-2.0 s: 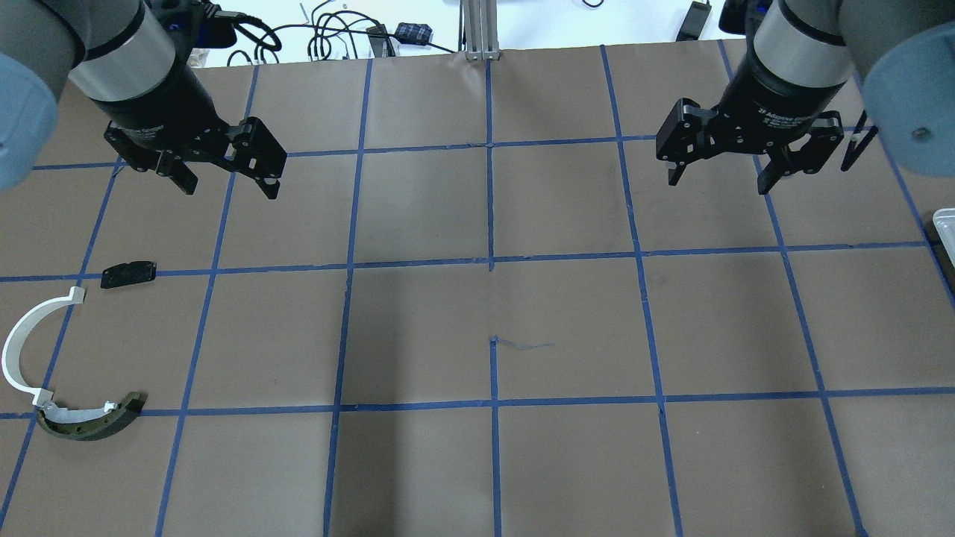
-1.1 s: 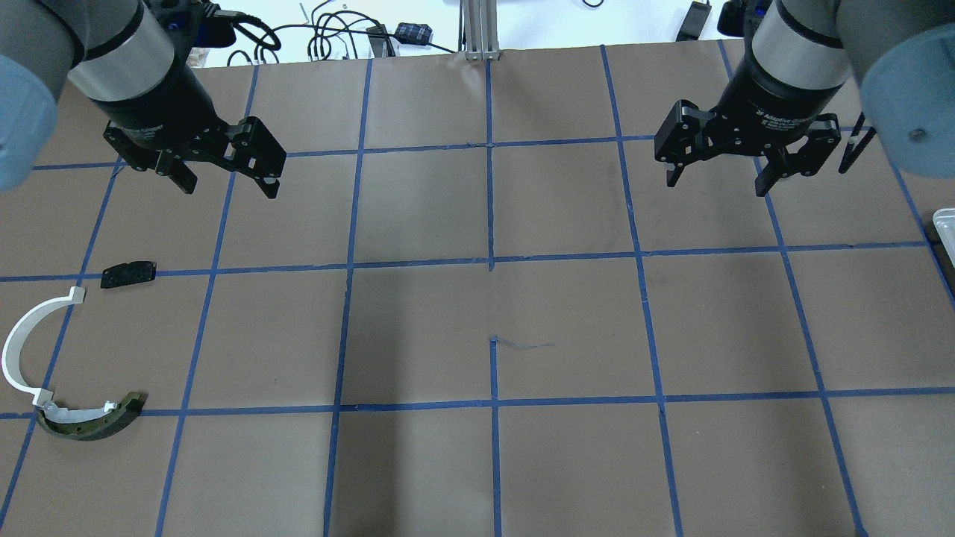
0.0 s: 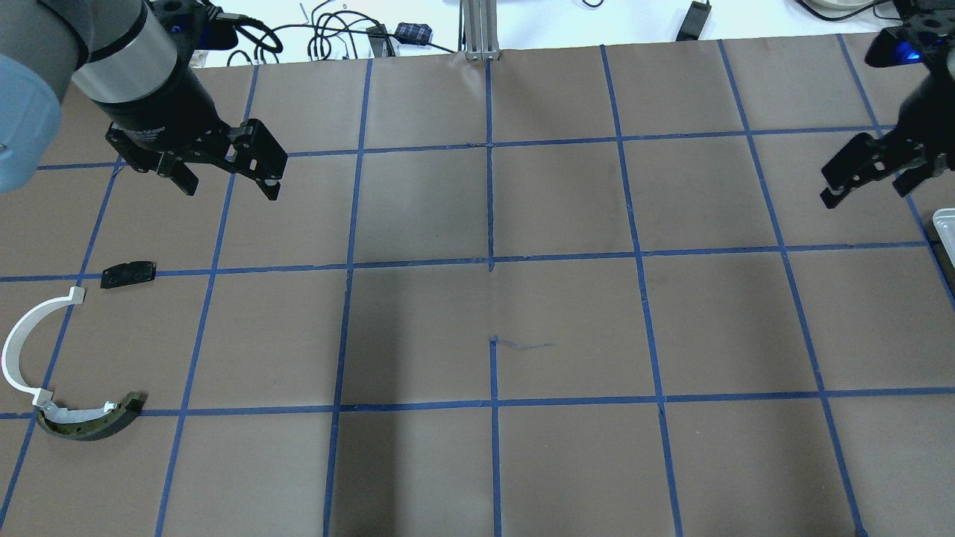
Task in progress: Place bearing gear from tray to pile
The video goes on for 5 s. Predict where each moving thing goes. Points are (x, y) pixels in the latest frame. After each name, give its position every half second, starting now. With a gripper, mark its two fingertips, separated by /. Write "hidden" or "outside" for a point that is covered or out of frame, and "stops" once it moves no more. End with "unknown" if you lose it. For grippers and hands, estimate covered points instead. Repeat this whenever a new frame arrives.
small black bearing gear: hidden hidden hidden hidden hidden hidden hidden hidden hidden (744, 198) (605, 220)
robot's right gripper: (834, 200)/(903, 188) outside outside outside outside outside outside outside (943, 213)/(943, 200) (745, 185)/(755, 177) (554, 232)/(568, 229)

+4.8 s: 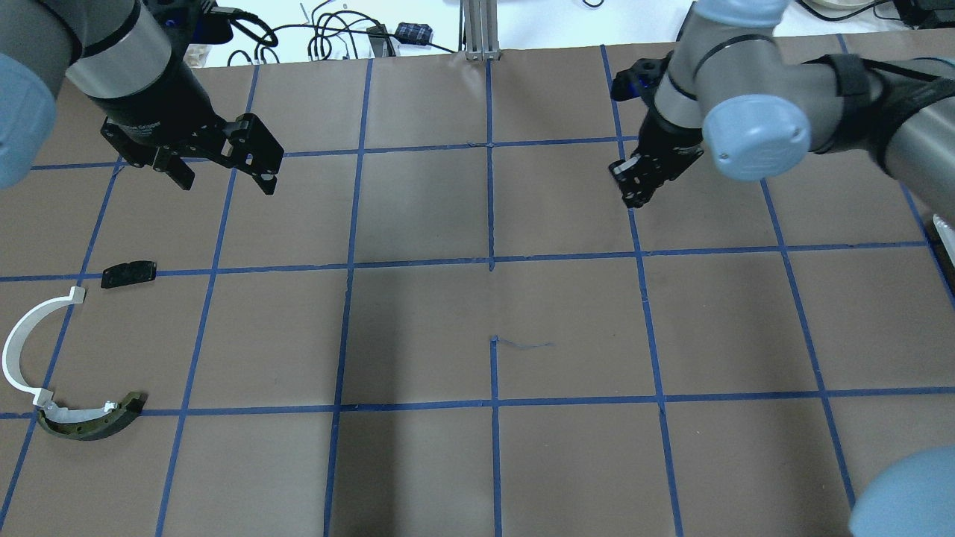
small black bearing gear: (631, 203) (571, 242) (511, 280) (467, 309) (467, 309) (467, 309) (467, 309) (467, 309) (467, 309) (467, 309) (433, 290)
robot's left gripper: (194, 184)/(269, 188) (194, 184)/(269, 188) (194, 184)/(269, 188) (206, 196)/(280, 199) (329, 231)/(396, 229) (426, 285)/(484, 282) (436, 295)/(490, 293) (436, 303)/(489, 301) (439, 303)/(490, 303) (453, 306)/(478, 306) (449, 292)/(463, 292)
robot's right gripper: (629, 206)/(641, 202) (492, 270)/(506, 270) (457, 299)/(479, 298) (500, 238)/(554, 233) (679, 178)/(736, 172) (887, 185)/(952, 187) outside outside outside outside outside

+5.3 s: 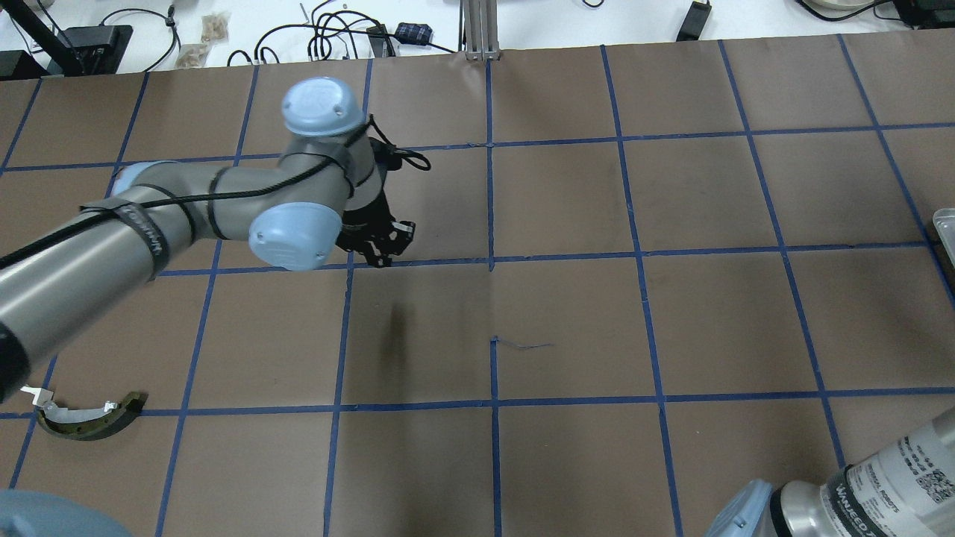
small black bearing gear: (380, 263) (223, 272) (157, 298) (151, 309) (152, 313) (152, 313) (152, 313) (152, 313) (152, 313) hidden hidden
small black bearing gear: hidden hidden hidden hidden (610, 214) (501, 263) (447, 305) stops
robot's left gripper: (373, 261)/(387, 262) (204, 261)/(217, 264) (145, 300)/(155, 302) (139, 303)/(154, 307) (100, 279)/(141, 284) (121, 255)/(167, 257) (178, 239)/(228, 238) (275, 243)/(331, 239) (385, 279)/(441, 273) (416, 306)/(467, 301) (419, 309)/(465, 304)
robot's right gripper: outside outside outside (848, 172)/(865, 174) (590, 215)/(603, 220) (459, 280)/(470, 288) (450, 290)/(477, 306) (503, 229)/(554, 251) (639, 185)/(703, 196) (702, 170)/(777, 177) (705, 176)/(784, 184)

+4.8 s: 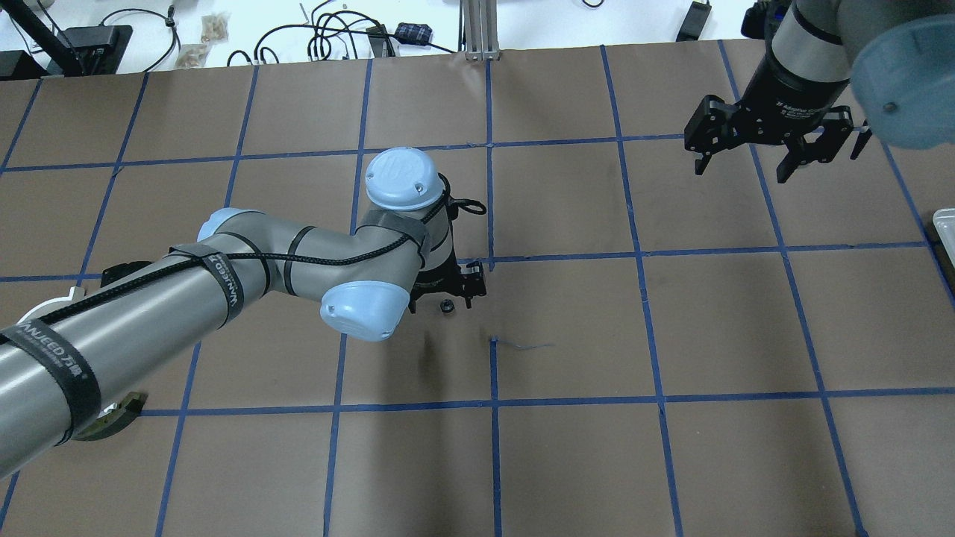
small black bearing gear: (446, 306) (446, 305) (430, 294) (357, 274) (213, 275) (166, 283) (162, 289) (164, 298) (167, 302) stops
robot's left gripper: (416, 308)/(465, 303) (426, 311)/(461, 307) (432, 296)/(446, 294) (322, 265)/(336, 265) (194, 275)/(209, 277) (159, 285)/(172, 287) (159, 291)/(171, 293) (159, 298)/(172, 300) (160, 303)/(172, 304) (156, 303)/(175, 305) (130, 267)/(175, 269)
robot's right gripper: (705, 171)/(783, 178) (701, 192)/(779, 200) (698, 198)/(776, 205) (696, 195)/(775, 202) (680, 202)/(760, 206) stops

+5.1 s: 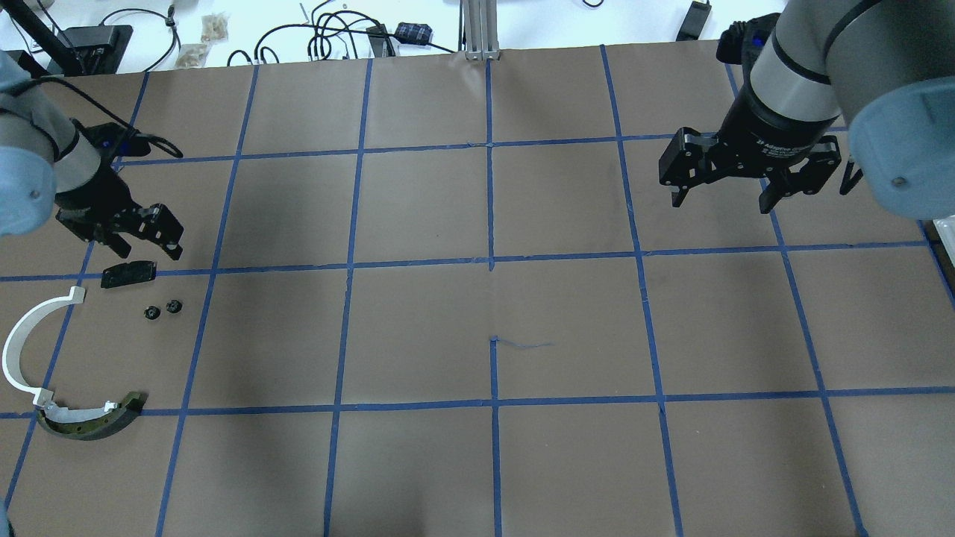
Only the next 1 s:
robot's left gripper: (131, 257)/(178, 258) (180, 167)/(250, 166) (197, 176)/(274, 176)

